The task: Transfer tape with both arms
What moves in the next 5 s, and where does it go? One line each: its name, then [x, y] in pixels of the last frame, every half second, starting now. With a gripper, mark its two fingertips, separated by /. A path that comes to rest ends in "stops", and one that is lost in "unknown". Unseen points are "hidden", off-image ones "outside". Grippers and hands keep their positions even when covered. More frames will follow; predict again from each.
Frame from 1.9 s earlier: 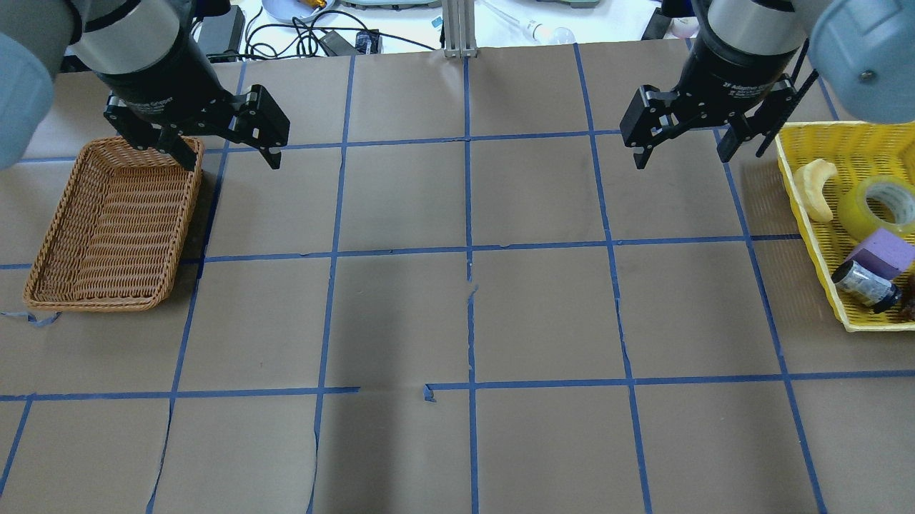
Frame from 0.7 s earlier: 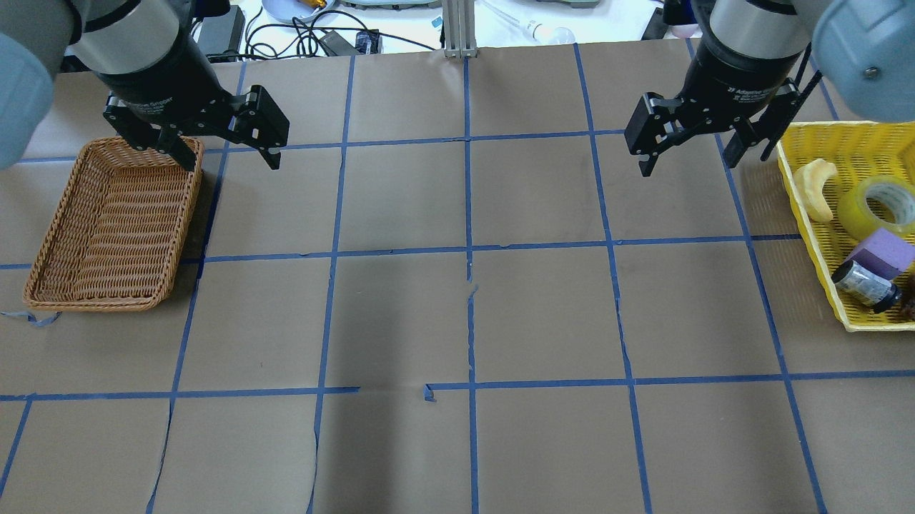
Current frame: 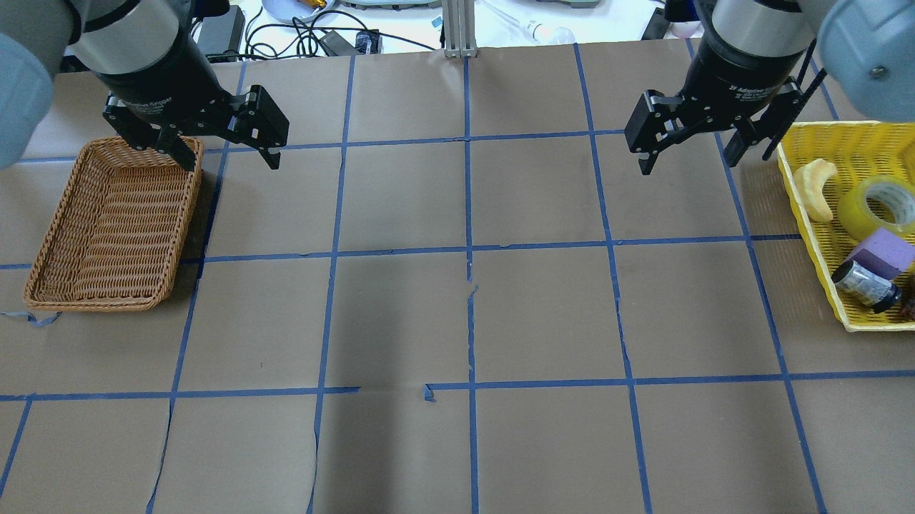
yellow tape roll: [878, 210] [878, 210] [878, 210] [878, 210] [878, 210] [878, 210] [879, 210] [895, 197] [844, 170] [691, 173] [533, 208]
robot's right gripper: [646, 168]/[724, 162] [646, 163]/[725, 157] [661, 156]/[739, 152] [773, 148]/[843, 148] [842, 175]/[903, 179] [839, 193]/[896, 199] [839, 202]/[876, 206] [862, 191]/[875, 192] [846, 150]/[861, 150] [648, 159]/[662, 160] [492, 194]/[504, 197]

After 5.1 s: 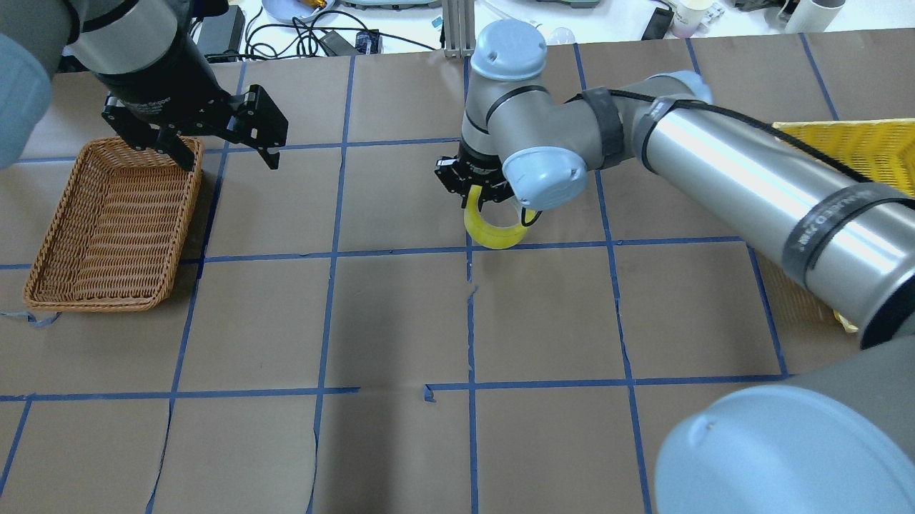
yellow tape roll: [499, 217] [463, 232] [457, 234] [457, 234] [453, 230] [446, 222] [439, 214] [301, 187] [139, 200] [119, 211] [126, 217]
robot's left gripper: [196, 165]/[274, 162] [195, 165]/[273, 162] [197, 167]/[270, 163] [288, 212]/[342, 193] [405, 249]/[433, 212] [440, 264]/[463, 227] [413, 231]/[423, 223] [264, 192]/[277, 189] [108, 191]/[119, 193] [76, 197]/[93, 202] [94, 169]/[148, 180]
robot's right gripper: [468, 203]/[480, 205] [431, 221]/[444, 224] [445, 185]/[498, 195] [566, 162]/[631, 167] [597, 180]/[670, 183] [601, 178]/[674, 180] [605, 172]/[680, 172] [612, 165]/[687, 165] stops

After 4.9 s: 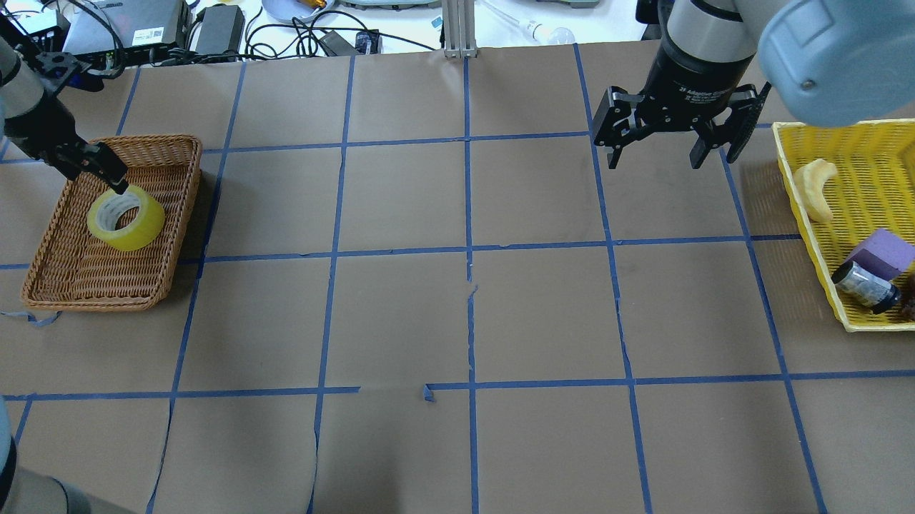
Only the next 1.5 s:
robot's left gripper: [79, 177]/[124, 189] [157, 162]/[228, 167] [204, 170]/[280, 174] [209, 160]/[286, 157]

